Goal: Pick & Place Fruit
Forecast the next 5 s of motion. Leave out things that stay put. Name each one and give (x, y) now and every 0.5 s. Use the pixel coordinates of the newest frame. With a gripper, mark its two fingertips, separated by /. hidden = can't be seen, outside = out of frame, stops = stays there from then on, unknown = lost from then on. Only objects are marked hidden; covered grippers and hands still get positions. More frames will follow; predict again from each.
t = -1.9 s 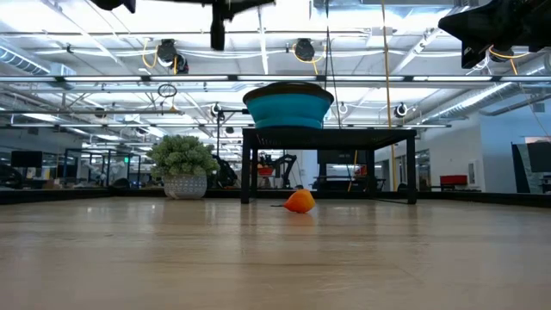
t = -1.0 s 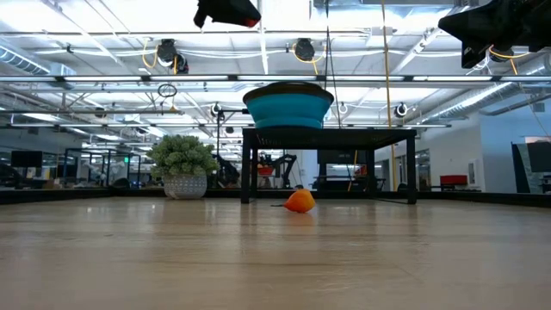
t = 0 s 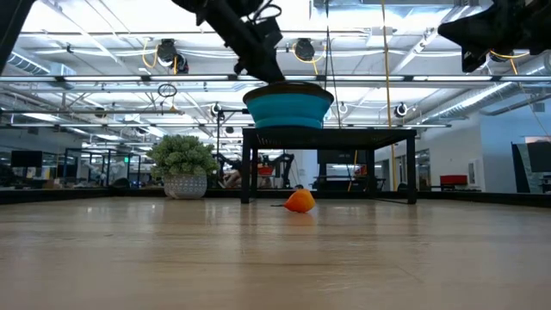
robot's left gripper: (280, 84)/(284, 82) (274, 95)/(278, 93) (275, 103)/(278, 101) (273, 104)/(278, 101) (266, 77)/(275, 72) (262, 33)/(270, 22) outside outside (333, 48)/(346, 31) (314, 139)/(324, 137) (296, 162)/(300, 168)
robot's right gripper: (439, 32)/(439, 32) (439, 32)/(439, 32) (439, 31)/(439, 31) (439, 31)/(439, 31) (439, 30)/(439, 30) (439, 27)/(439, 27) (447, 19)/(447, 19) (445, 23)/(445, 23) (443, 45)/(443, 45) stops

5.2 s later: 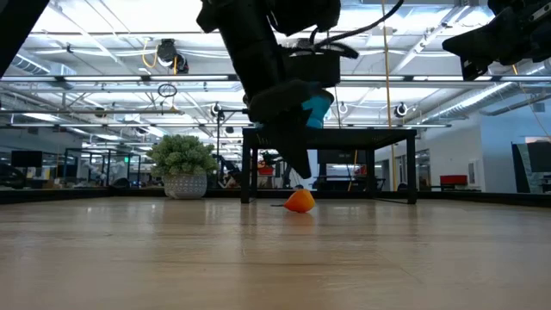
orange-red pear: (300, 201) (300, 201) (300, 201) (299, 202) (298, 203) hidden hidden hidden hidden hidden (312, 20)
robot's left gripper: (302, 168)/(306, 174) (306, 173)/(307, 178) (302, 199)/(301, 205) (305, 208)/(306, 214) (303, 209)/(304, 213) (325, 101)/(328, 94) outside outside outside outside (317, 31)/(322, 21)

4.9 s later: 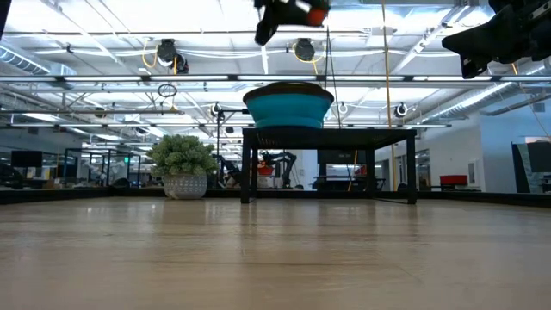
orange-red pear: (317, 14) (293, 47) (275, 74) (275, 75) hidden hidden hidden hidden hidden hidden hidden
robot's left gripper: (323, 18)/(328, 6) (297, 62)/(301, 57) (278, 78)/(283, 75) (280, 76)/(284, 74) (284, 94)/(288, 93) (281, 98)/(285, 97) (279, 100)/(284, 98) (276, 73)/(283, 69) (275, 5)/outside outside outside
robot's right gripper: (443, 44)/(443, 44) (443, 44)/(443, 44) (443, 44)/(443, 44) (443, 44)/(443, 44) (443, 44)/(443, 44) (443, 44)/(443, 44) (443, 44)/(443, 44) (443, 43)/(443, 43) (444, 43)/(444, 43) (459, 30)/(459, 30) (478, 17)/(478, 17)

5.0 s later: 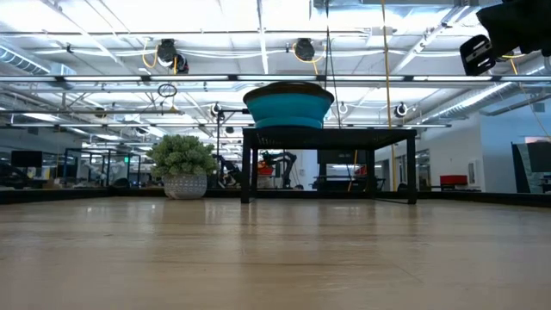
robot's left gripper: outside outside outside outside (293, 12)/outside (231, 13)/outside (175, 38)/(171, 20) (151, 48)/(146, 32) (134, 37)/(124, 21) (122, 15)/outside (128, 23)/(111, 4)
robot's right gripper: (478, 17)/(478, 17) (481, 5)/(481, 5) (474, 7)/(474, 7) outside outside outside outside outside outside outside outside

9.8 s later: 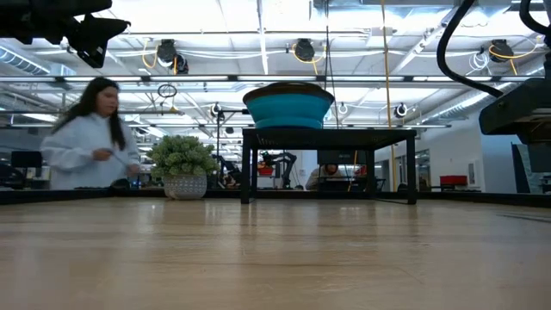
knife with cream handle: (544, 220) hidden hidden hidden (408, 50) (404, 62) (395, 56) (386, 80) (370, 102) (367, 114) (367, 122)
robot's right gripper: outside outside (511, 128)/(525, 136) (421, 59)/(429, 69) (404, 48)/(410, 56) (404, 62)/(408, 69) (398, 55)/(402, 60) (388, 81)/(394, 84) (371, 103)/(378, 105) (368, 113)/(375, 115) (367, 122)/(374, 124)

